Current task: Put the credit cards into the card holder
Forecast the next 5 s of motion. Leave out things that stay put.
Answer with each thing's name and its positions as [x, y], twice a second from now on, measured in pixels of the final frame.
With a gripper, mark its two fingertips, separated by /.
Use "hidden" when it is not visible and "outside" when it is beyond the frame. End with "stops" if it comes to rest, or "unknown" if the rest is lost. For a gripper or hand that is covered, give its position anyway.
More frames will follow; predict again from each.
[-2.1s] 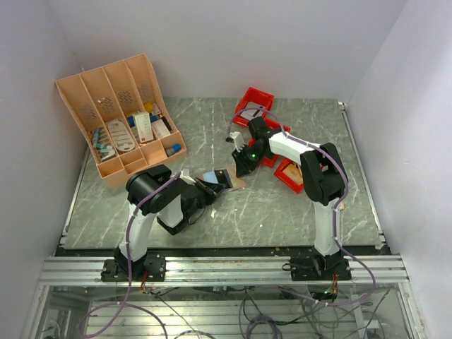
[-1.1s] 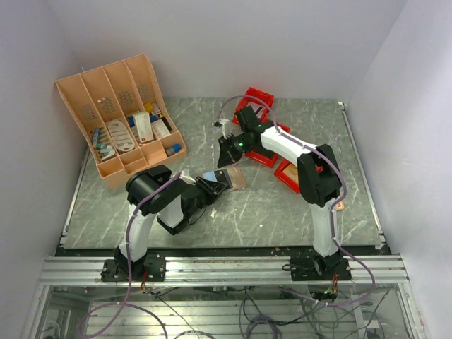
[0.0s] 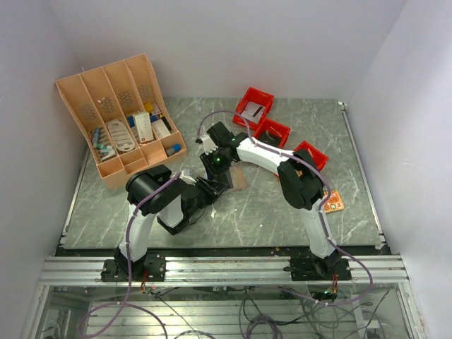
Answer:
black credit card: [224, 179] [227, 179] [228, 180] [227, 183] [225, 185] [223, 186] [221, 187] [220, 187] [220, 187] [223, 188] [226, 188]
robot's left gripper: [226, 187]/[228, 184] [226, 187]/[228, 184] [226, 187]/[228, 184] [225, 191]/[229, 187] [221, 194]/[227, 191] [215, 195]/[223, 192] stops
robot's right gripper: [210, 180]/[214, 178] [213, 180]/[217, 177] [216, 180]/[219, 178] [229, 168]/[232, 166] [234, 176]/[237, 174] [234, 175]/[237, 173] [234, 177]/[236, 175] [228, 180]/[230, 178] [206, 187]/[207, 186] [210, 187]/[212, 186] [214, 187]/[216, 186]

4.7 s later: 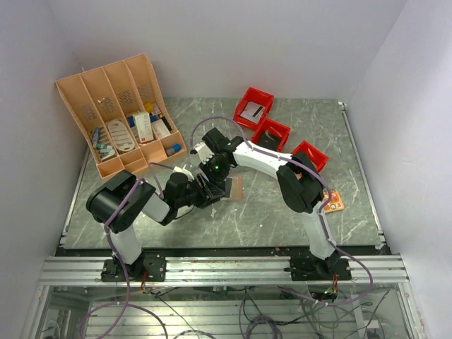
black credit card: [224, 188] [227, 189] [227, 189] [227, 189] [228, 189] [234, 190] [236, 190] [237, 191] [234, 191] stops
robot's left gripper: [218, 198]/[224, 192] [215, 195]/[222, 190] [214, 184]/[216, 183] [215, 184]/[215, 184] [219, 189]/[219, 189] [227, 192]/[227, 192] [229, 192]/[229, 192] [228, 192]/[230, 192] [216, 193]/[217, 193] [212, 191]/[214, 191] [222, 197]/[223, 197]
robot's right gripper: [213, 187]/[214, 185] [216, 188]/[217, 186] [232, 173]/[233, 171] [250, 195]/[251, 195] [247, 194]/[248, 193] [247, 193]/[247, 193] [246, 193]/[247, 193] [246, 192]/[247, 192] [246, 192]/[247, 192] [242, 185]/[243, 184] [227, 194]/[228, 193]

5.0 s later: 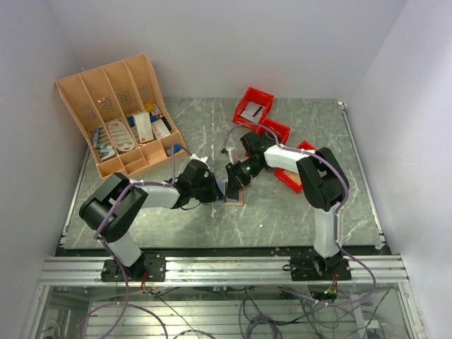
robot's left gripper: [222, 198]/[223, 197] [209, 193]/[210, 193] [203, 187]/[210, 185] [208, 196]/[215, 194] [216, 195]/[216, 195] [210, 194]/[210, 194] [205, 194]/[205, 194] [198, 187]/[202, 186] [201, 172]/[214, 170] [199, 166]/[213, 166] [195, 174]/[208, 173]
robot's right gripper: [227, 194]/[228, 194] [228, 194]/[229, 193] [228, 194]/[230, 192] [230, 196]/[231, 195] [230, 196]/[231, 195] [230, 196]/[231, 195] [229, 194]/[231, 193] [240, 177]/[241, 175] [242, 160]/[243, 146] [252, 136]/[259, 126] [255, 118]/[255, 118]

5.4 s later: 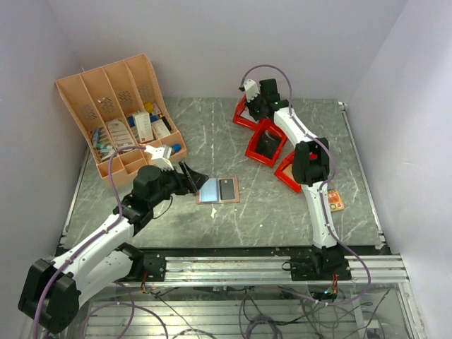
red bin of silver cards: [253, 110] [250, 115] [239, 131] [231, 142] stops
silver credit card: [251, 112] [249, 117] [238, 134] [230, 146] [230, 146] [230, 146] [231, 146] [232, 144] [235, 140] [236, 139] [238, 131]
robot's right gripper: [250, 114]/[251, 114] [247, 124]/[247, 123] [234, 144]/[234, 144] [224, 149]/[226, 146] [227, 142]/[234, 133] [223, 151]/[230, 138] [229, 145]/[234, 136] [233, 133]/[235, 130] [240, 125]/[242, 123] [244, 132]/[244, 132] [241, 122]/[241, 122]

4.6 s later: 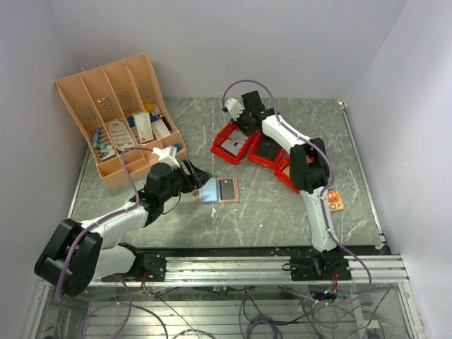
silver credit card: [237, 138] [239, 130] [236, 132] [233, 138] [230, 141] [230, 140] [235, 137] [235, 140] [238, 135] [244, 130] [240, 166]
robot's right gripper: [243, 132]/[244, 131] [241, 123]/[241, 123] [233, 137]/[234, 137] [232, 137]/[233, 137] [227, 145]/[228, 144] [226, 145]/[227, 145] [235, 137]/[236, 137] [235, 137]/[235, 137] [239, 132]/[240, 131] [245, 118]/[245, 117] [242, 163]/[242, 163]

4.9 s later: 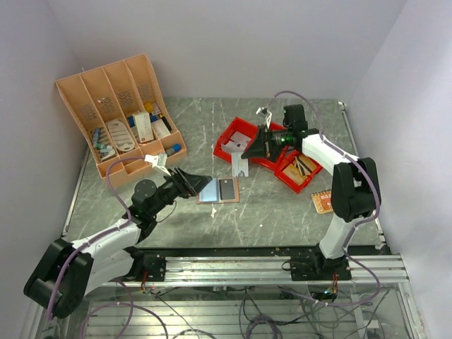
silver credit card: [240, 165] [239, 171] [238, 177] [236, 181] [233, 184] [231, 185] [232, 189] stops
robot's left gripper: [202, 178]/[210, 177] [215, 185]/[222, 189] [228, 186]/[236, 190] [236, 186]/[236, 186] [231, 188]/[231, 188] [230, 189]/[230, 189] [210, 188]/[214, 190] [203, 190]/[208, 190] [201, 184]/[213, 184] [201, 186]/[212, 187] [202, 190]/[205, 190]
robot's right gripper: [241, 156]/[241, 156] [243, 168]/[243, 168] [240, 171]/[240, 171] [238, 173]/[238, 173] [237, 175]/[235, 170] [232, 179]/[232, 179] [233, 182]/[233, 182] stops

